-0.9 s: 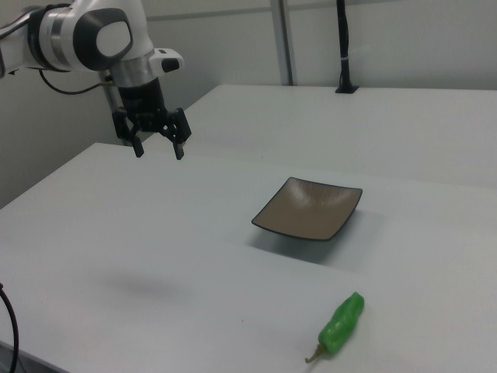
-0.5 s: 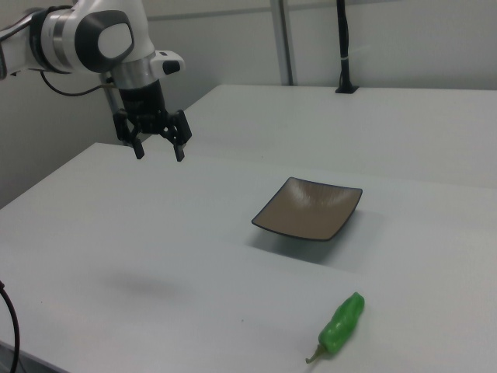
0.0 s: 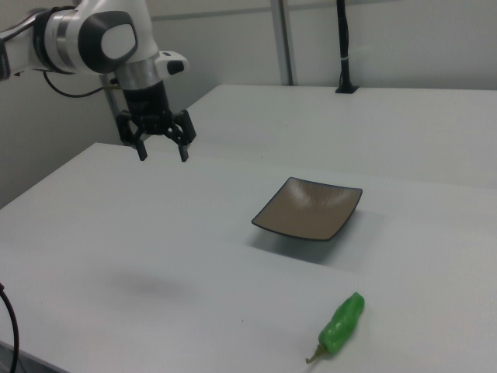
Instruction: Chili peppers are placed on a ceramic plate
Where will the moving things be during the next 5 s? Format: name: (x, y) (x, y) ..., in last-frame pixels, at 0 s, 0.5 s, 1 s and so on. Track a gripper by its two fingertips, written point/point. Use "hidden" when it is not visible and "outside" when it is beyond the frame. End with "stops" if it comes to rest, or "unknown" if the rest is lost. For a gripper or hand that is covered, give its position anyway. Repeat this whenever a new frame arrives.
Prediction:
green chili pepper: (341, 326) (341, 326) (341, 326) (341, 326) (341, 326) (341, 325) (339, 324) (337, 323) (336, 322) (321, 280) (303, 234)
gripper: (185, 159)/(148, 158) (253, 176)/(209, 175) (322, 230)/(276, 222) (356, 281)/(311, 267) (361, 314)/(317, 299) (362, 327)/(320, 312) (358, 331)/(322, 317) (353, 332)/(326, 322) (349, 331)/(330, 324) (338, 304)/(318, 298) (320, 242)/(300, 238)

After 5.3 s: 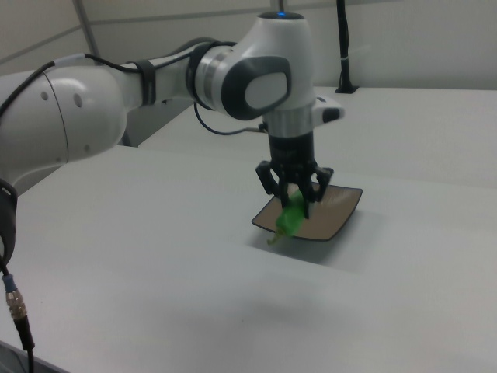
green chili pepper: (294, 209) (301, 200) (308, 191) (314, 184) (315, 186) (314, 192) (316, 195) (317, 198) stops
gripper: (308, 216)/(289, 213) (307, 190)/(289, 187) (321, 185)/(304, 182) (325, 188)/(310, 184) (326, 191)/(312, 186) (325, 197)/(311, 192) (325, 199)/(311, 194) (328, 200)/(306, 192) (327, 193)/(297, 183) (297, 164)/(263, 155) (218, 148)/(182, 139)

